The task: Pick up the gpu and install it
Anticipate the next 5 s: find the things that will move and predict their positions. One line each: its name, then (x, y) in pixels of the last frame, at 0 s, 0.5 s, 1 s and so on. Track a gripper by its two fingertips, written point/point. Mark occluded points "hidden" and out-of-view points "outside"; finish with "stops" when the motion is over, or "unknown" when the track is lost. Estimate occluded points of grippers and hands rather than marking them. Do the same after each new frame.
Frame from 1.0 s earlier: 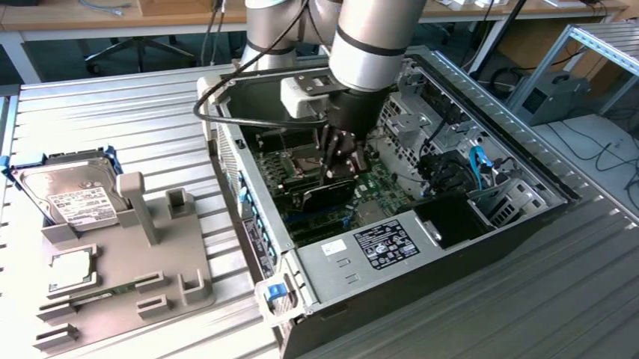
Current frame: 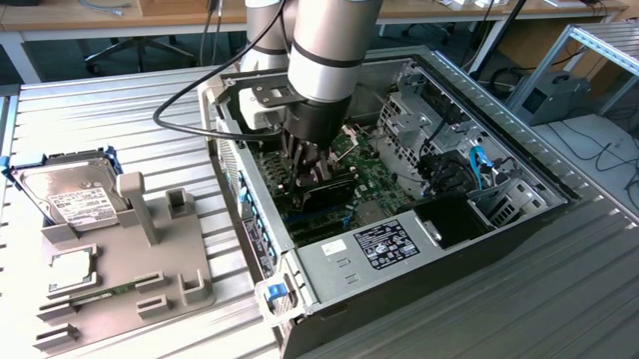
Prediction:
gripper: (297, 189)/(297, 190) (295, 192)/(296, 192) (294, 194)/(295, 194) (294, 195)/(295, 195) (295, 190)/(295, 190) (300, 186)/(300, 186) (307, 183)/(307, 183) (318, 180)/(318, 180) (330, 176)/(330, 176) (341, 172)/(341, 173) (348, 168)/(348, 168)

